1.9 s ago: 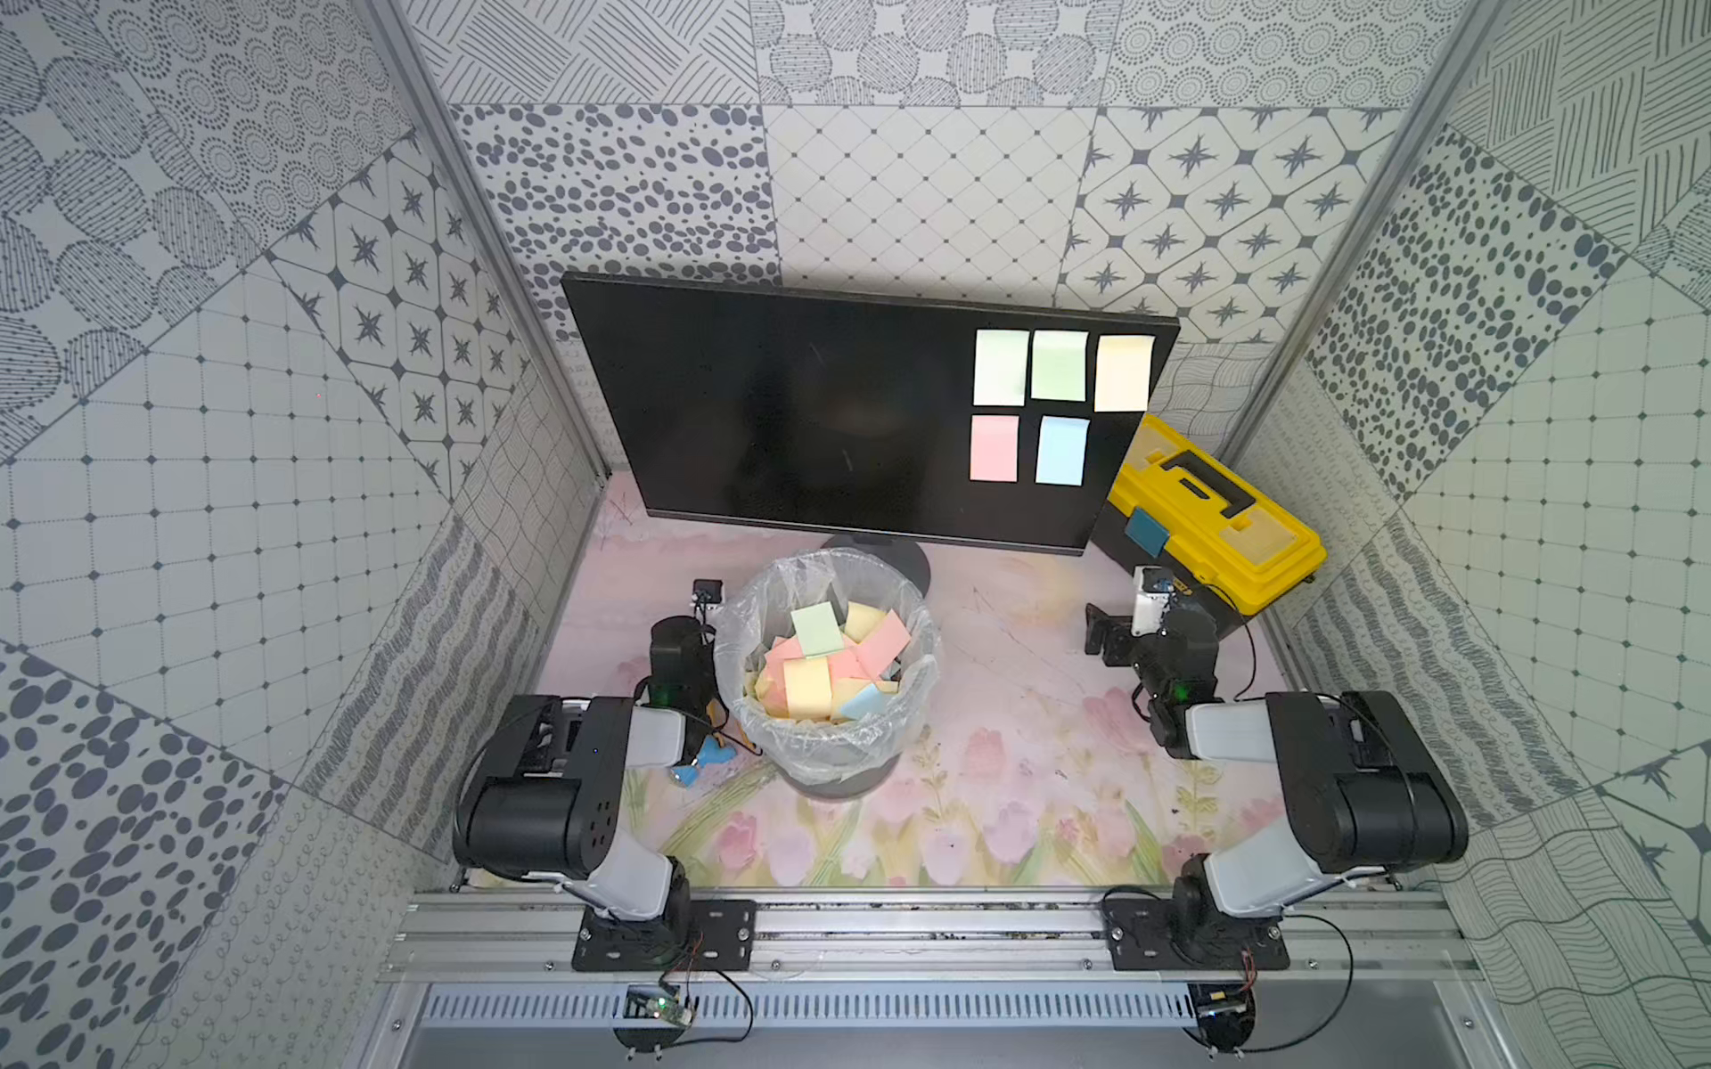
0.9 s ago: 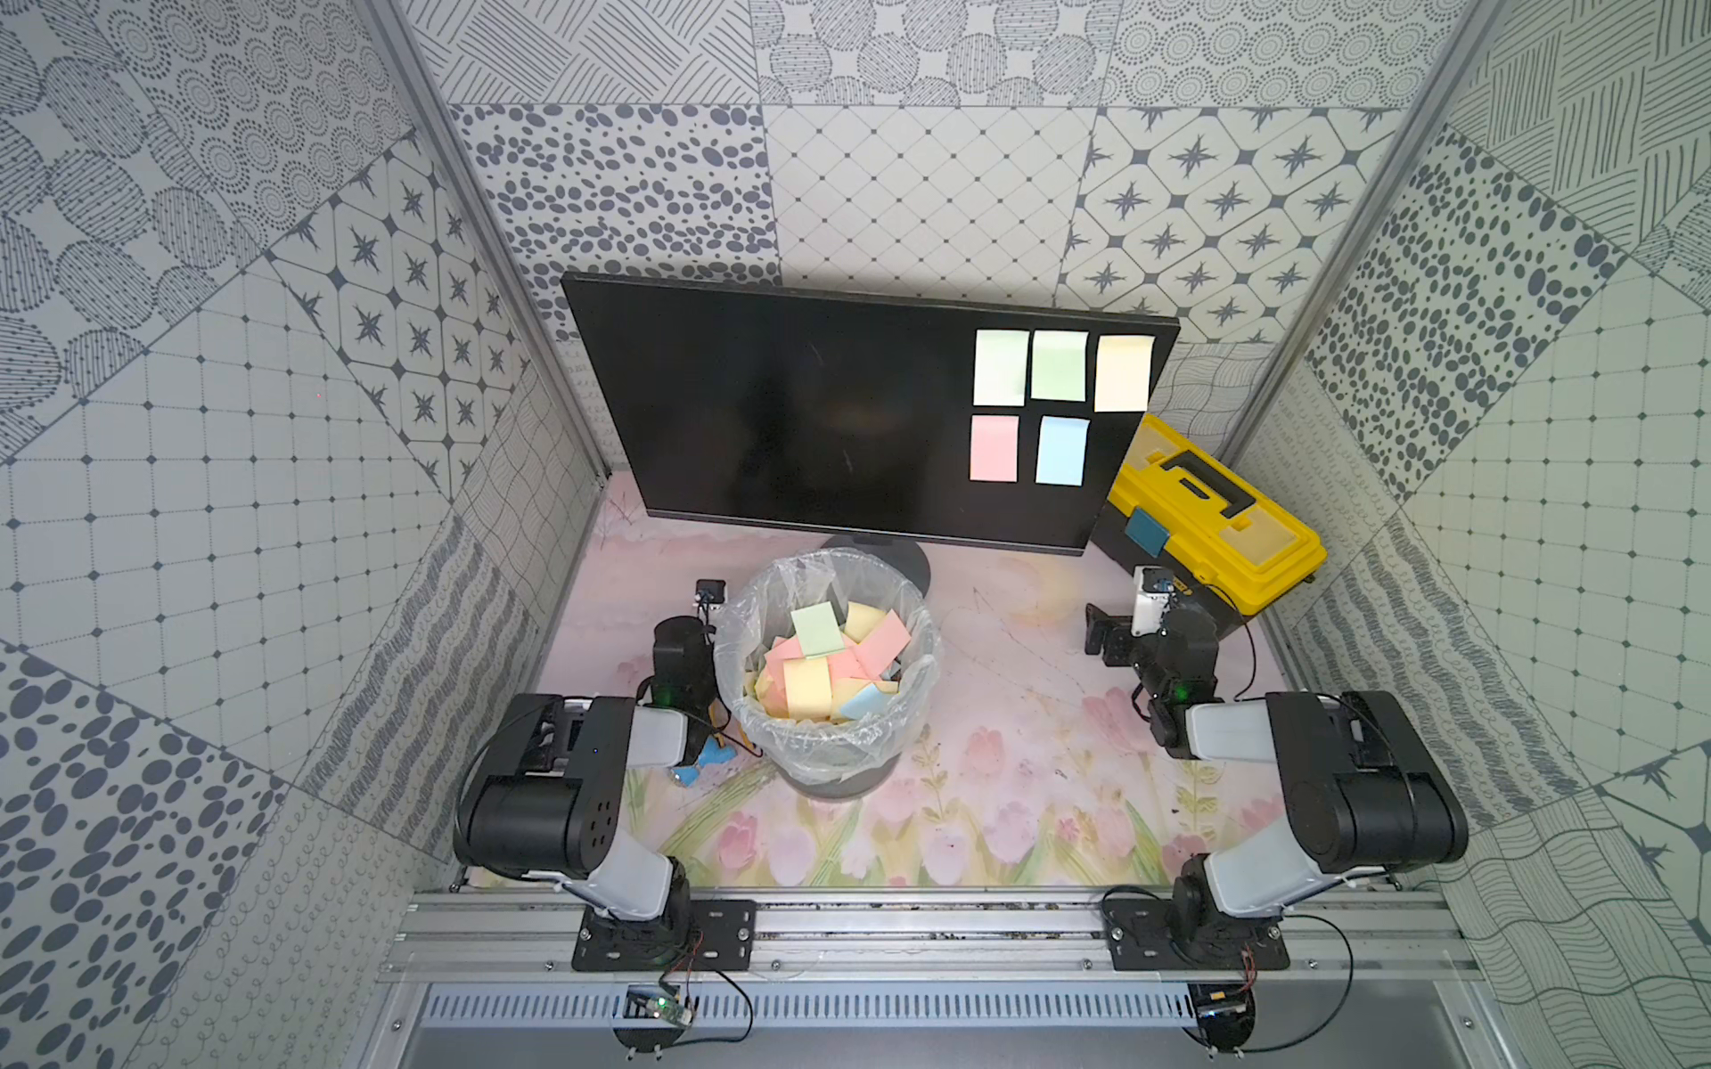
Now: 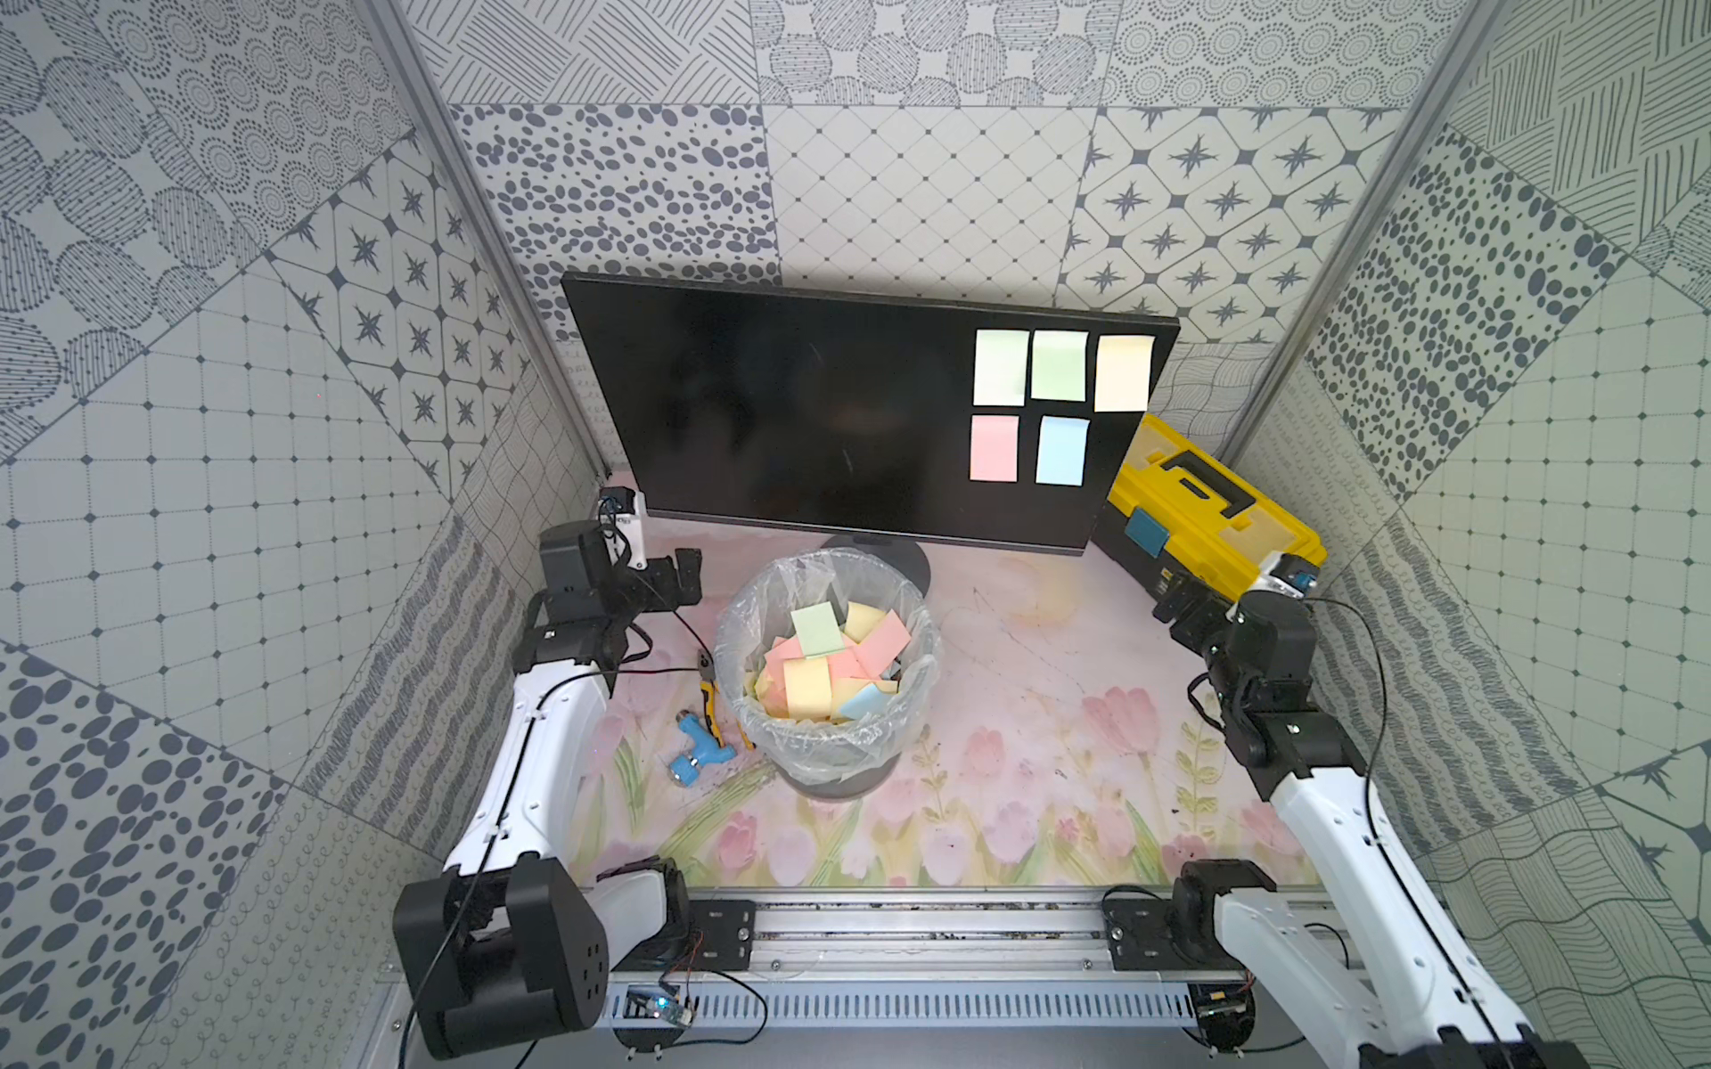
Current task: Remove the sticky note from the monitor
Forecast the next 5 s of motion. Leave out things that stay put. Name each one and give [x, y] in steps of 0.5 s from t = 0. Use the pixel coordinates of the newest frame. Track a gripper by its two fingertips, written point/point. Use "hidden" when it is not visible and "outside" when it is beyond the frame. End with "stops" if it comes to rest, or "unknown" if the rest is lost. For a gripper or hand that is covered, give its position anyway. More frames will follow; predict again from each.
blue sticky note: [1061, 449] [1061, 449] [1061, 449] [1061, 449] [1061, 449] [1061, 449] [1061, 449] [1057, 452] [1045, 473] [872, 589] [828, 655]
left gripper: [700, 553]/[700, 577] [706, 559]/[706, 569] [727, 580]/[727, 585] [734, 569]/[734, 575] [733, 563]/[733, 568] [734, 559]/[734, 564] [738, 556]/[738, 561] stops
right gripper: [1163, 585]/[1155, 612] [1136, 564]/[1139, 588] [1072, 508]/[1080, 524] [1070, 478]/[1078, 494] [1065, 465]/[1072, 478] [1069, 465]/[1074, 475] [1072, 465]/[1075, 470] [1069, 470]/[1072, 475] [1061, 494]/[1064, 500] [890, 597]/[893, 602] [828, 639]/[833, 644]

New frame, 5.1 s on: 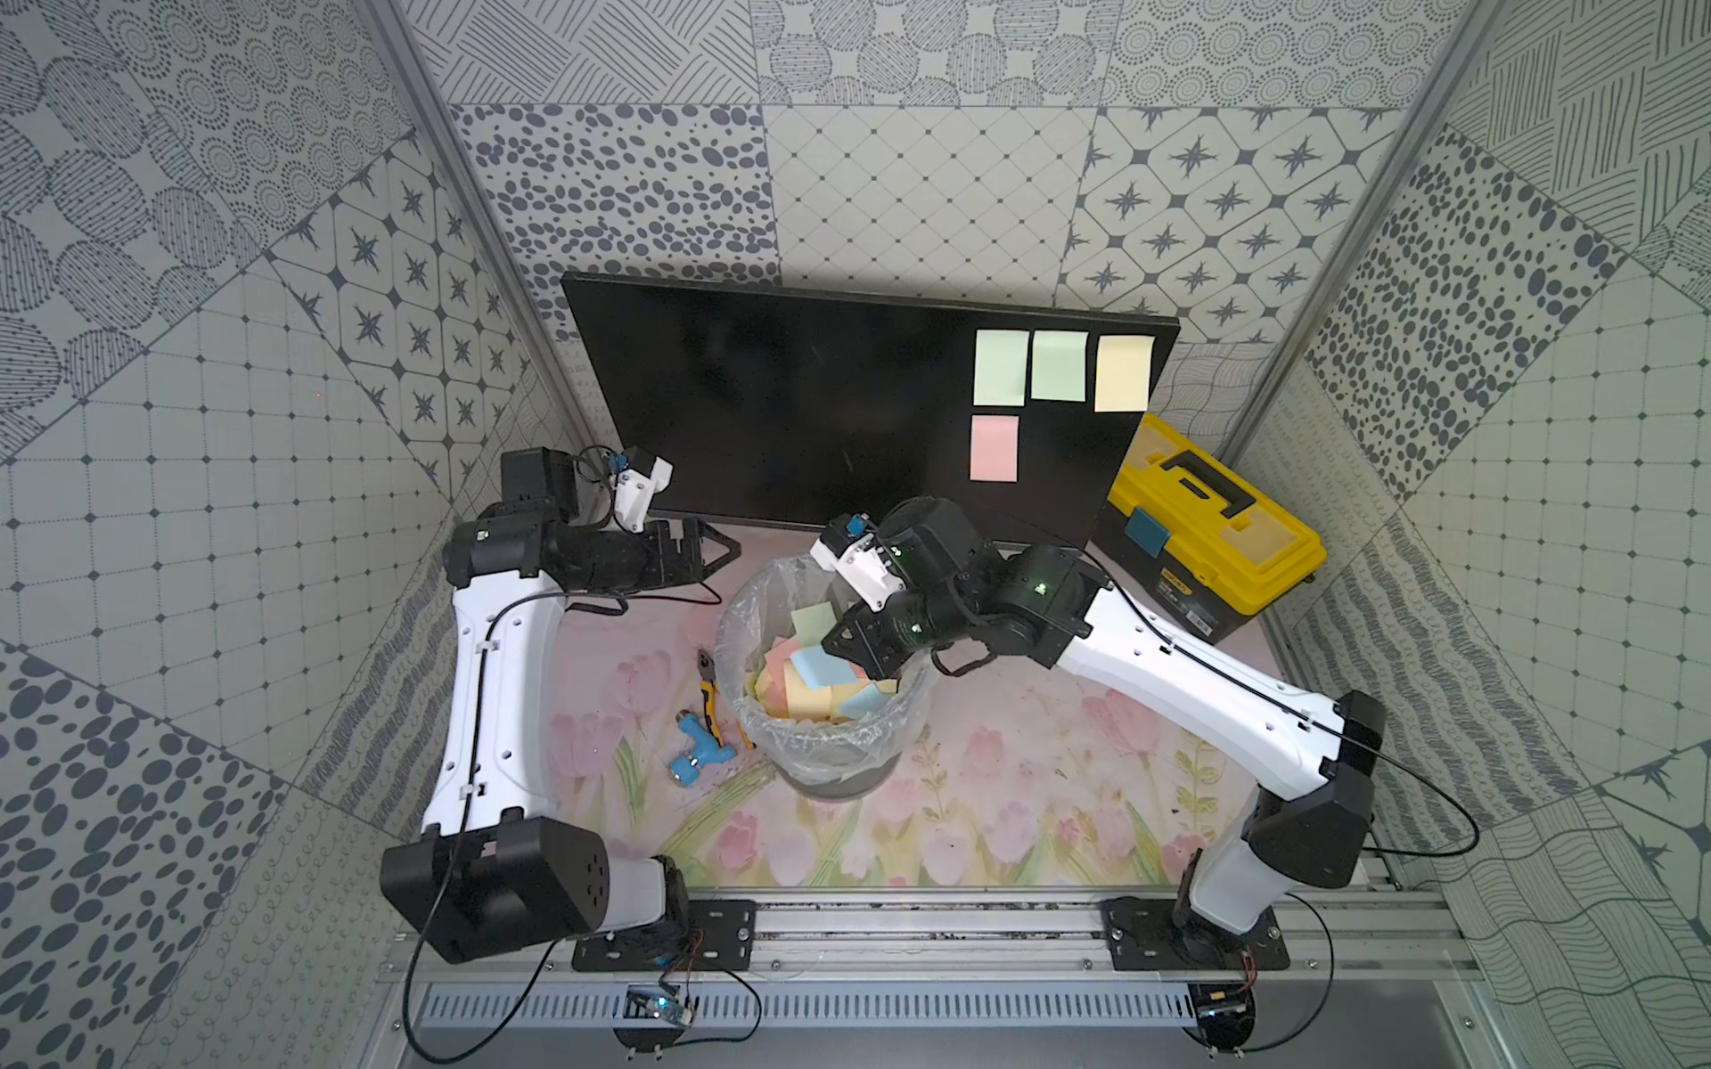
blue sticky note: [826, 665] [864, 679] stops
pink sticky note: [995, 449] [995, 449] [995, 449] [995, 449] [995, 449] [995, 447] [995, 445] [993, 446] [990, 452] [986, 459] [935, 496]
right gripper: [821, 644]/[826, 649] [821, 633]/[837, 649] [890, 579]/[903, 595] [958, 525]/[969, 541] [1013, 479]/[1020, 494] [1010, 470]/[1016, 481] [1007, 460]/[1011, 468] [1004, 457]/[1007, 463] [1000, 464]/[1003, 470] [997, 471]/[999, 477] [947, 507]/[950, 512]

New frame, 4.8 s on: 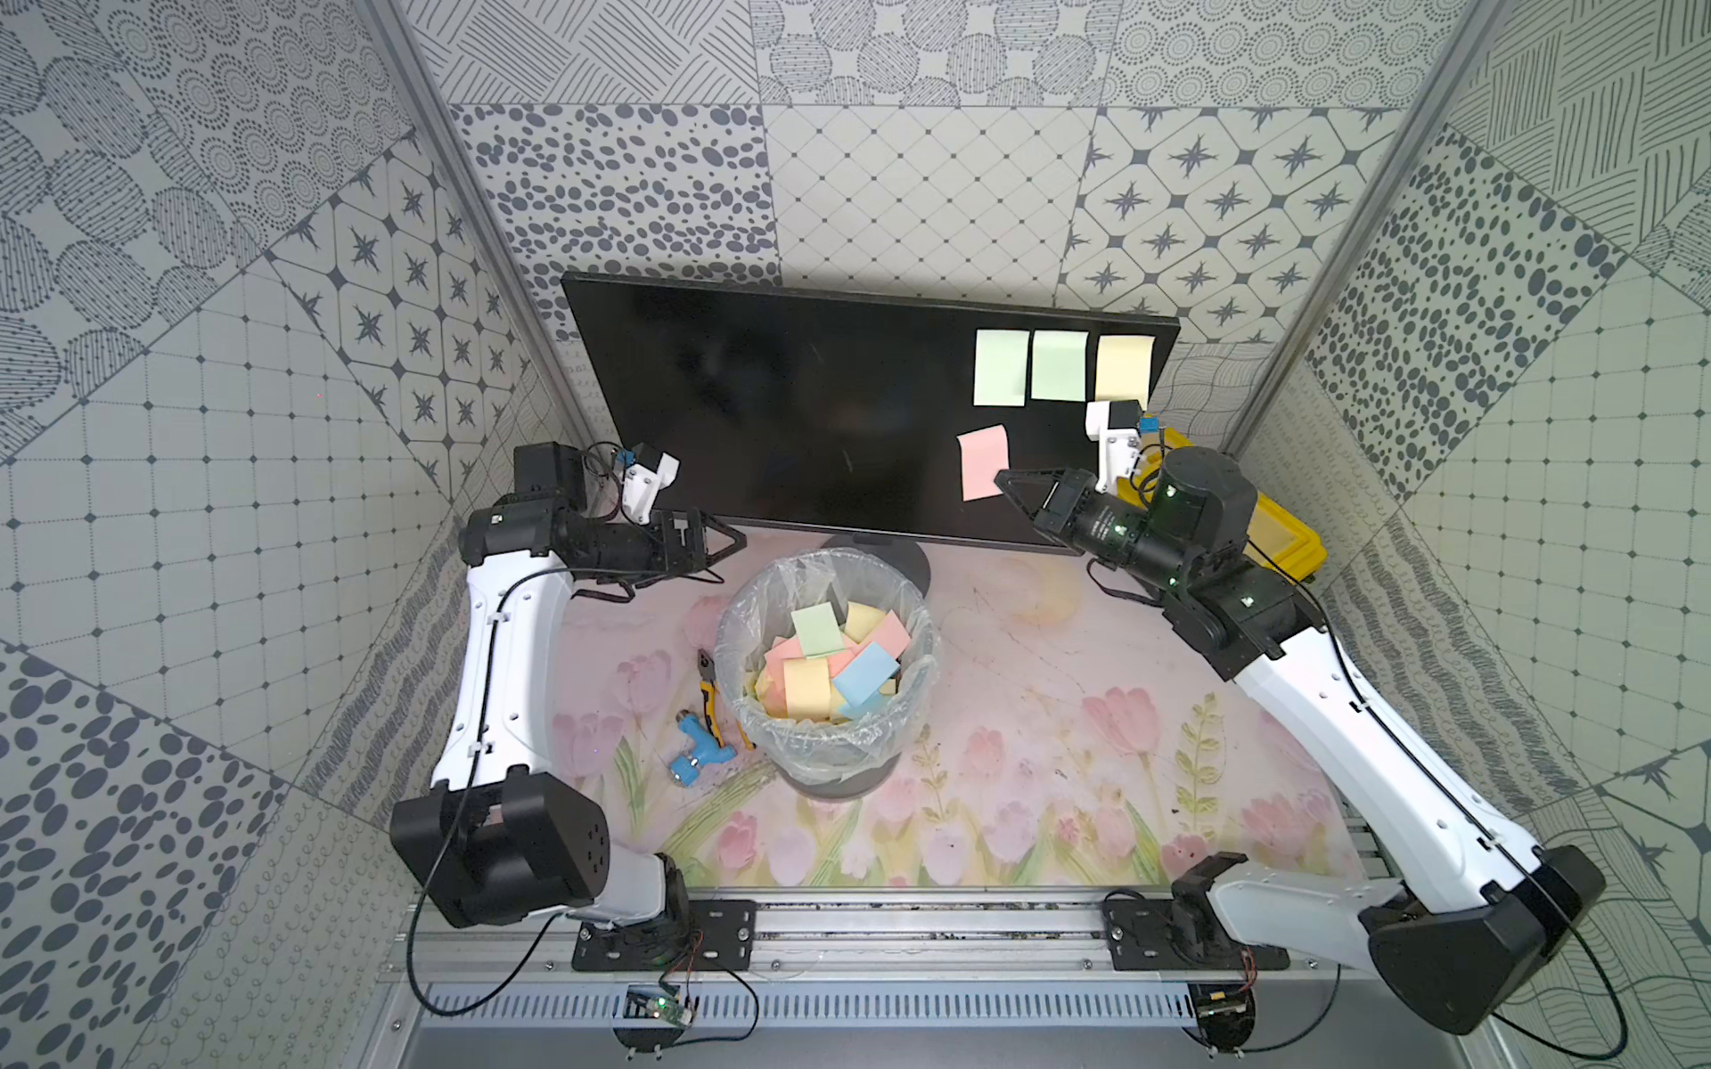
pink sticky note: [984, 462] [861, 547] [835, 656] [836, 679] stops
right gripper: [995, 476]/[997, 481] [876, 554]/[879, 559] [825, 625]/[836, 634] [876, 559]/[889, 578] [944, 474]/[957, 497] [992, 432]/[1002, 454] [1063, 428]/[1067, 449] [1122, 420]/[1124, 441] [1127, 403]/[1130, 421] [1128, 392]/[1131, 405] [1129, 389]/[1132, 397]

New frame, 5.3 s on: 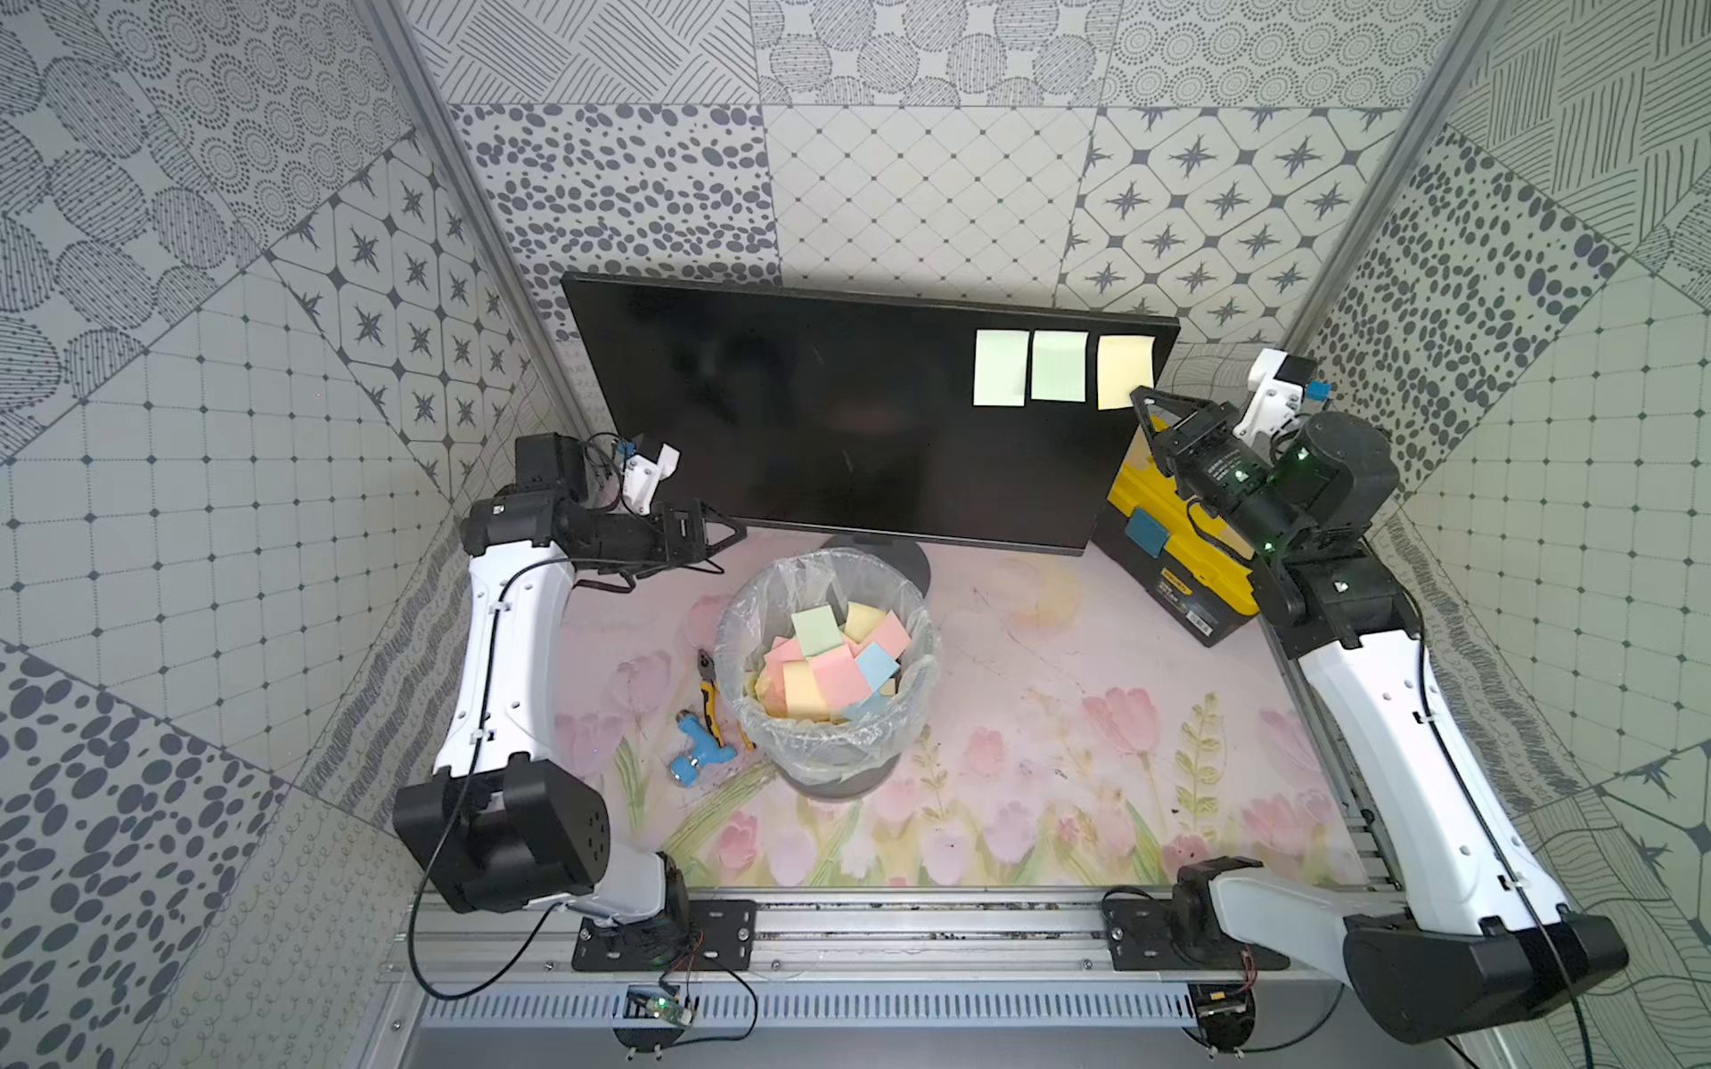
yellow sticky note: [1123, 374] [1127, 370] [1140, 349] [1121, 332] [1051, 326] [875, 491] [814, 605] [833, 645] [865, 632] stops
left gripper: [749, 529]/[749, 534] [749, 529]/[749, 534] [750, 529]/[750, 534] [751, 529]/[751, 534] [751, 529]/[751, 534] [751, 529]/[751, 534] [751, 529]/[751, 534] [764, 548]/[764, 554] [774, 575]/[772, 580] [777, 588]/[774, 593] [774, 589]/[772, 594]
right gripper: [1131, 390]/[1134, 396] [1133, 384]/[1136, 389] [1146, 367]/[1148, 372] [1129, 353]/[1132, 358] [1064, 347]/[1067, 353] [893, 494]/[895, 500] [826, 601]/[829, 606] [827, 635]/[831, 640] [827, 630]/[845, 642] [828, 607]/[852, 625] [850, 568]/[872, 588]

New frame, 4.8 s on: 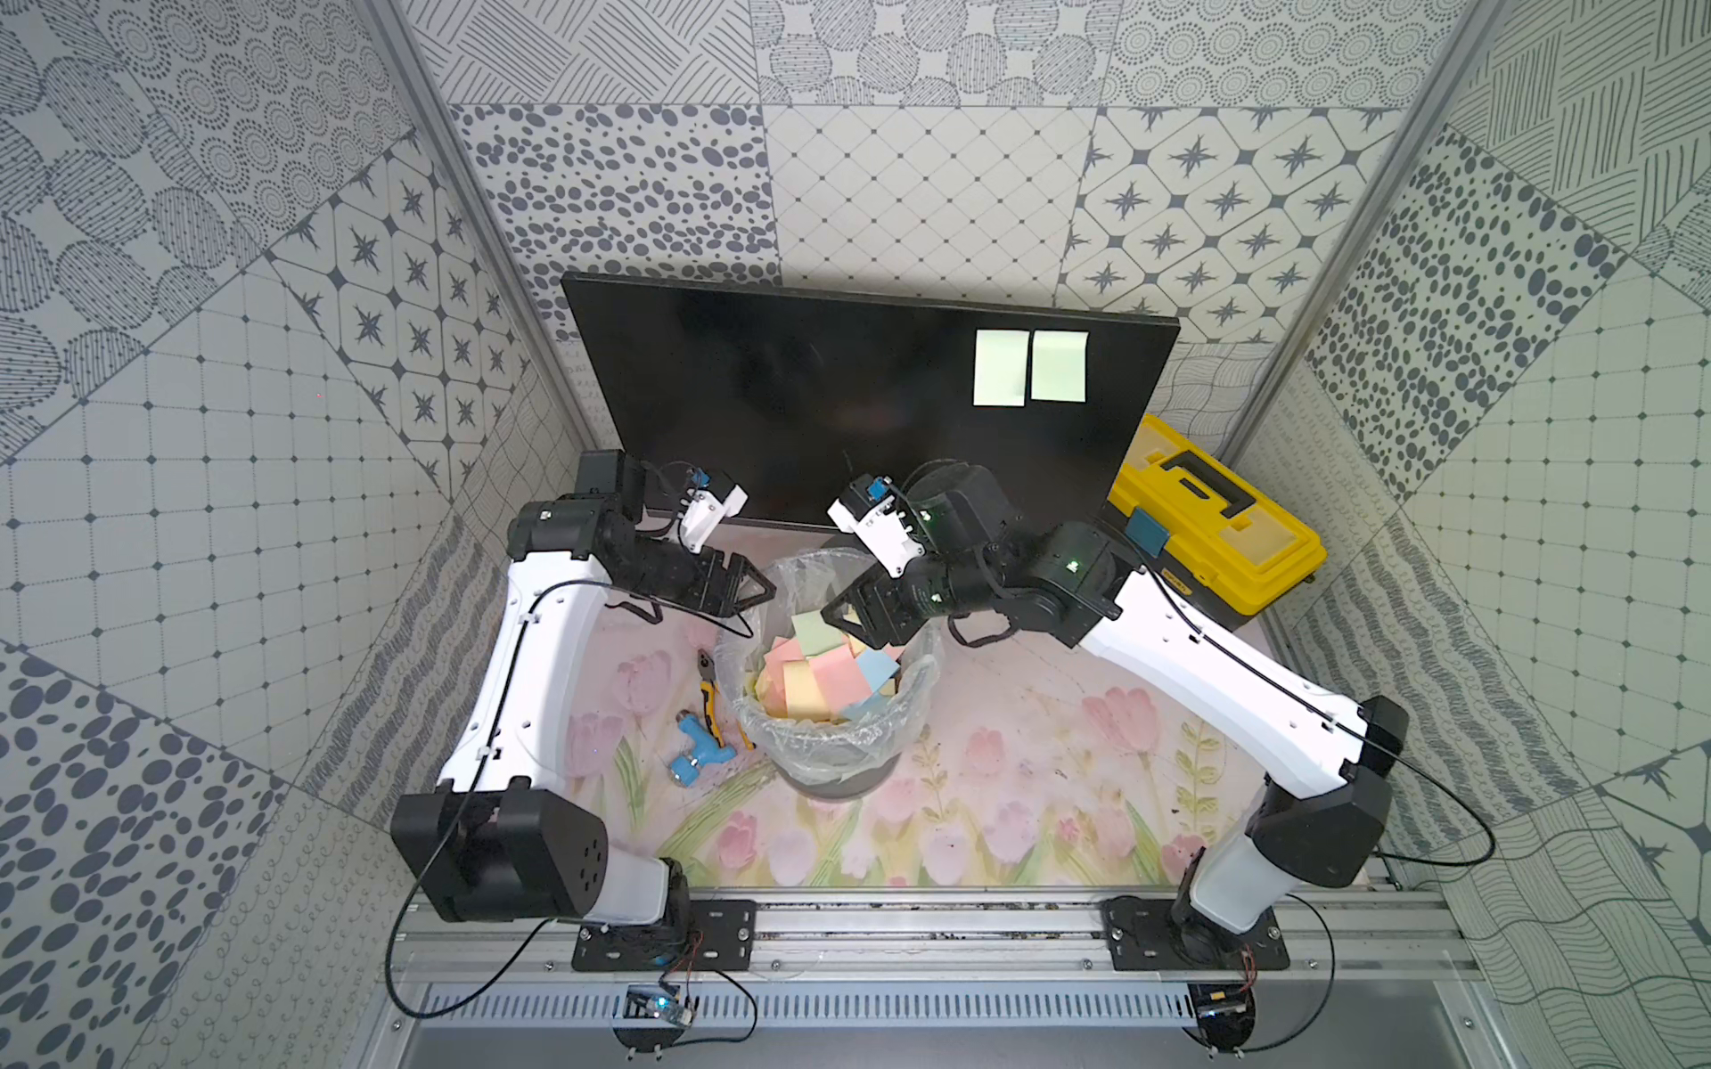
right gripper: [824, 612]/[847, 628] [890, 502]/[909, 529] [992, 447]/[1003, 472] [1068, 400]/[1073, 422] [1073, 382]/[1078, 399] [1063, 375]/[1071, 391] [1061, 370]/[1067, 384] [1059, 369]/[1062, 376] [1062, 365]/[1065, 370] [1066, 359]/[1069, 365] [1069, 348]/[1071, 353]

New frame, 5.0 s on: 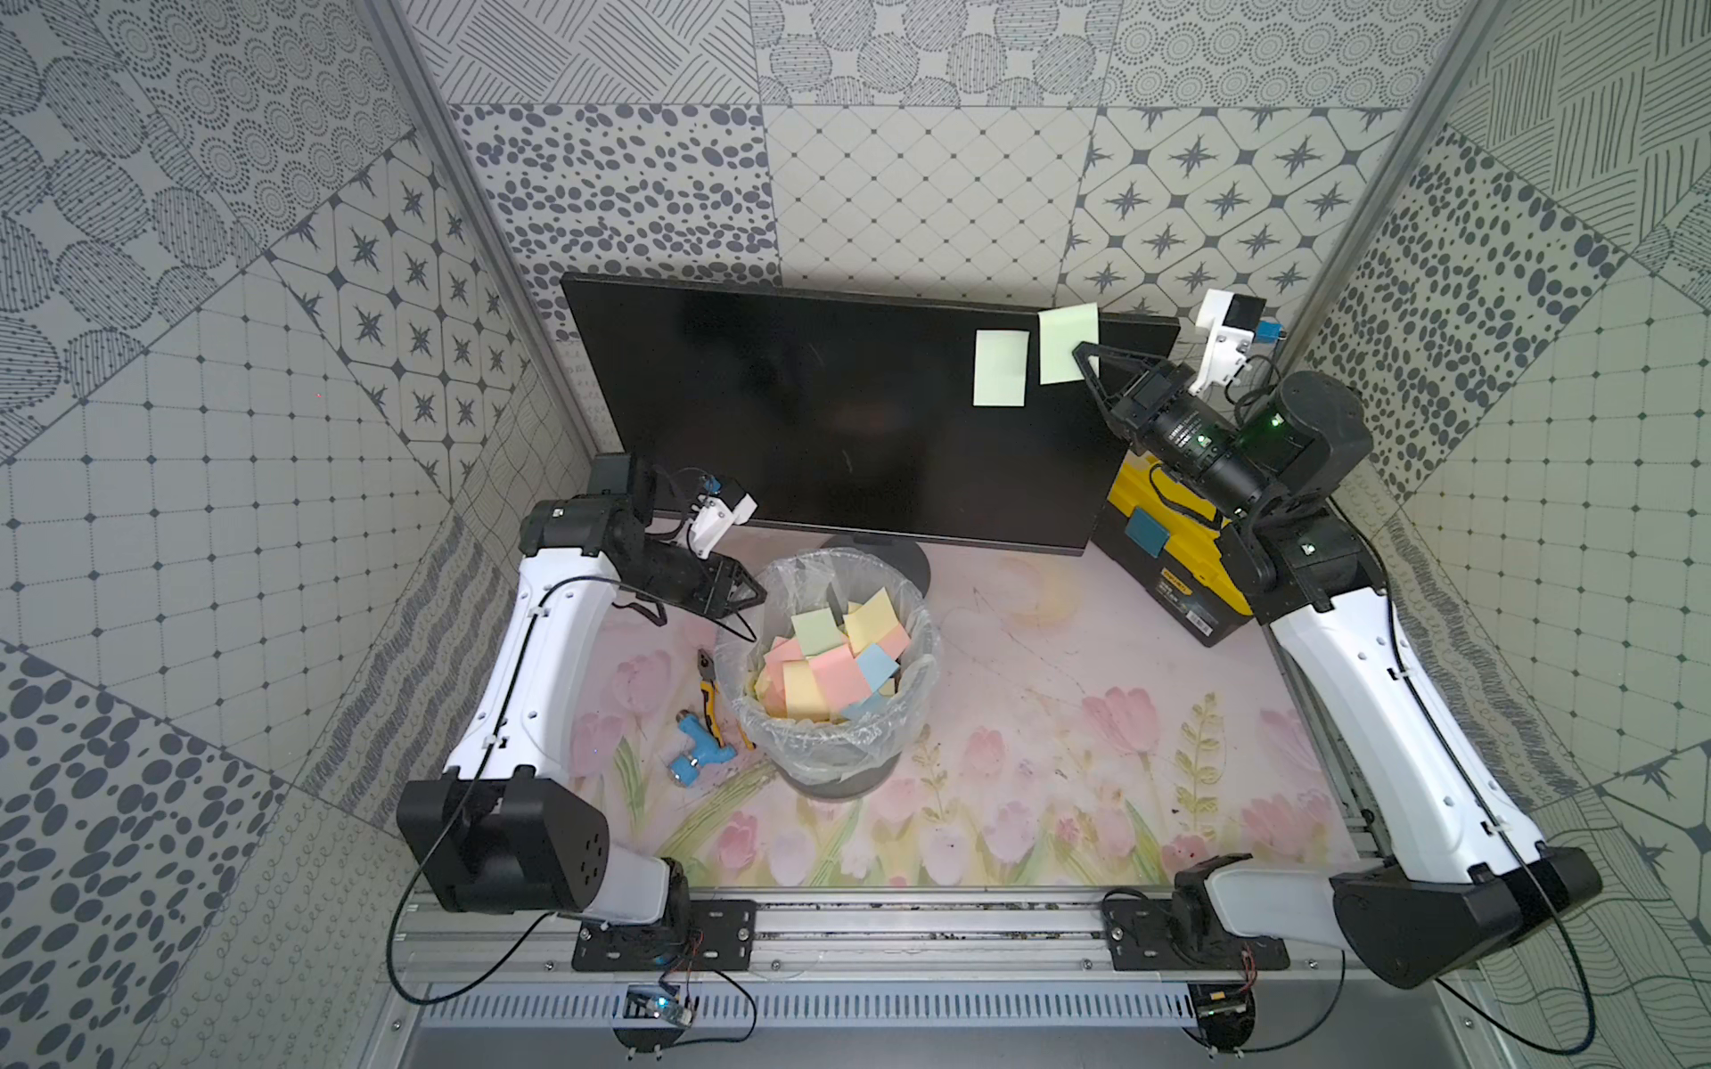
green sticky note: [1069, 342] [995, 379] [854, 535] [815, 624] [821, 655] [839, 648] [853, 634] stops
right gripper: [1072, 347]/[1075, 353] [1001, 382]/[1004, 388] [859, 530]/[862, 535] [815, 620]/[818, 625] [811, 652]/[815, 658] [808, 652]/[823, 661] [804, 632]/[826, 646] [792, 645]/[818, 657] [805, 615]/[830, 632] [879, 540]/[900, 565] [969, 464]/[984, 492]

